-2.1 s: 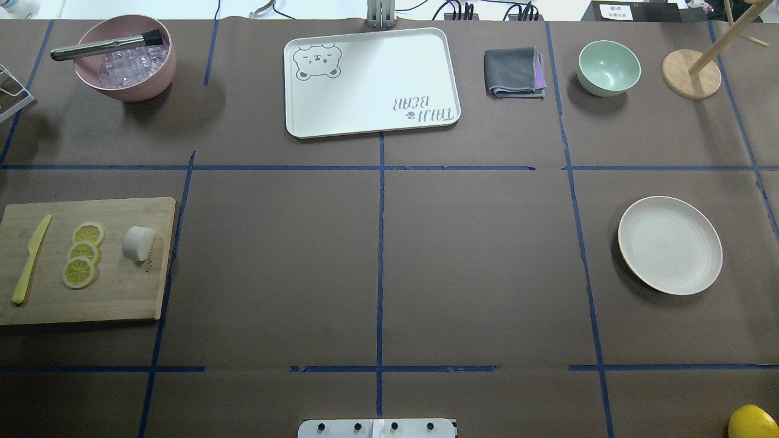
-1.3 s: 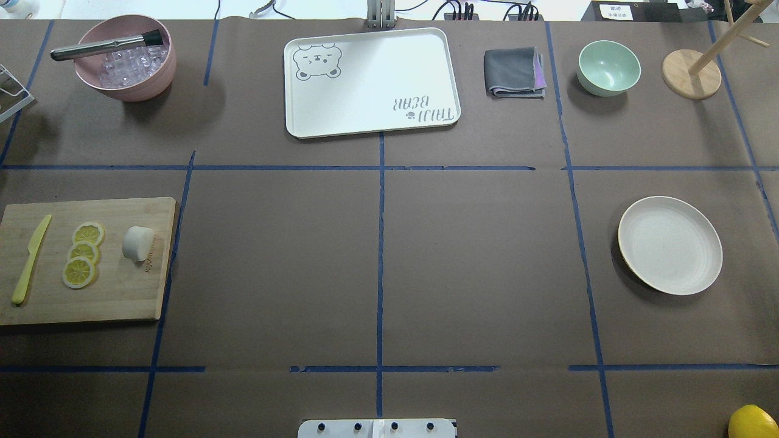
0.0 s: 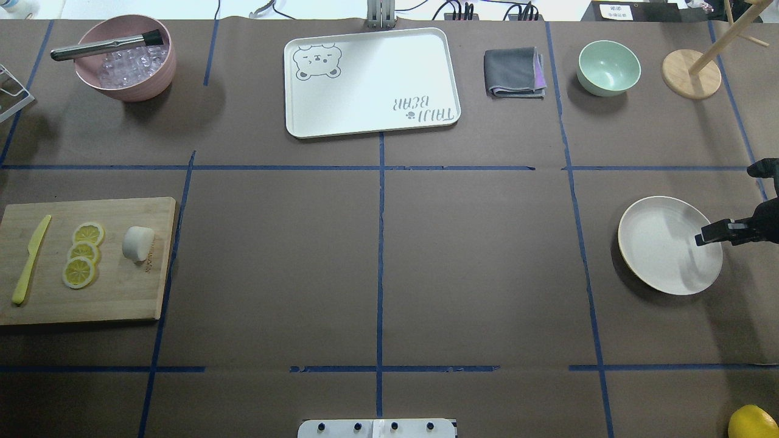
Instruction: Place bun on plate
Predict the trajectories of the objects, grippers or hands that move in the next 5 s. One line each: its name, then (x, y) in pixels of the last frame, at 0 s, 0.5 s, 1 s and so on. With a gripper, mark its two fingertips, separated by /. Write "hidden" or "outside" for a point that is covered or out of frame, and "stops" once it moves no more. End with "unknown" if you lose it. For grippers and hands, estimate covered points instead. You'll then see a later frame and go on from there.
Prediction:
round white plate: (669, 245) (663, 243) (600, 227) (495, 205) (433, 227) (370, 249) stops
robot's left gripper: outside outside outside outside outside outside outside outside outside outside outside/(17, 181)
robot's right gripper: (694, 241)/(729, 240) (702, 242)/(709, 242) (658, 220)/(660, 220) (527, 203)/(528, 204) (430, 233)/(432, 233) (412, 256)/(417, 257) (429, 215)/(461, 222) (558, 121)/(608, 119) (742, 108)/outside outside outside

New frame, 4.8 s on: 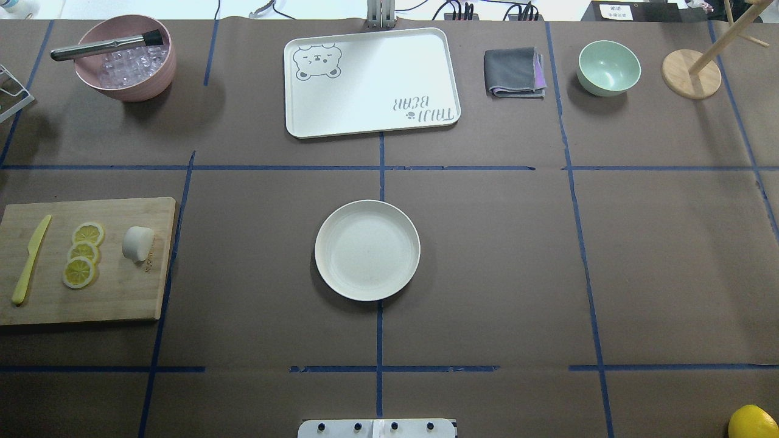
small white bun: (138, 243) (138, 243) (138, 243) (138, 243) (140, 246) (150, 241) (217, 228) (324, 243) (353, 253) (352, 259) (351, 263)
robot's left gripper: outside (36, 199)/(84, 202) (117, 239)/(161, 242) (127, 247)/(167, 251) (130, 249)/(162, 252) (146, 246)/(151, 247) (207, 227)/(211, 227) (337, 246)/(340, 245) (366, 260)/(371, 259) (345, 256)/(386, 252) (295, 229)/(343, 228)

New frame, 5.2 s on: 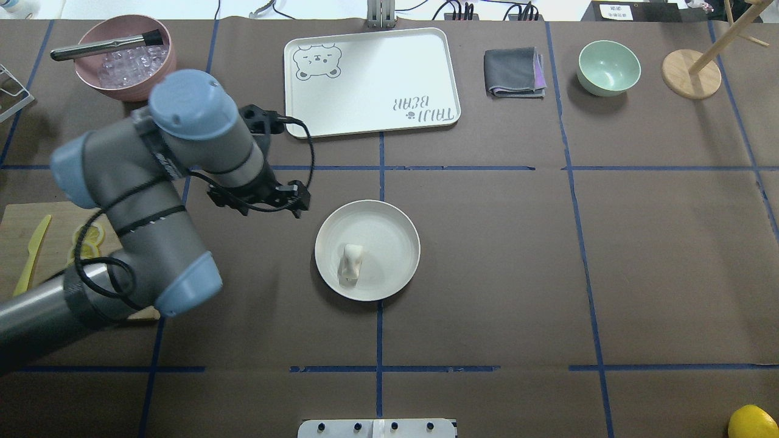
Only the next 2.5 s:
robot's left gripper: (251, 210)/(299, 213) (83, 142)/(129, 157) outside outside outside outside

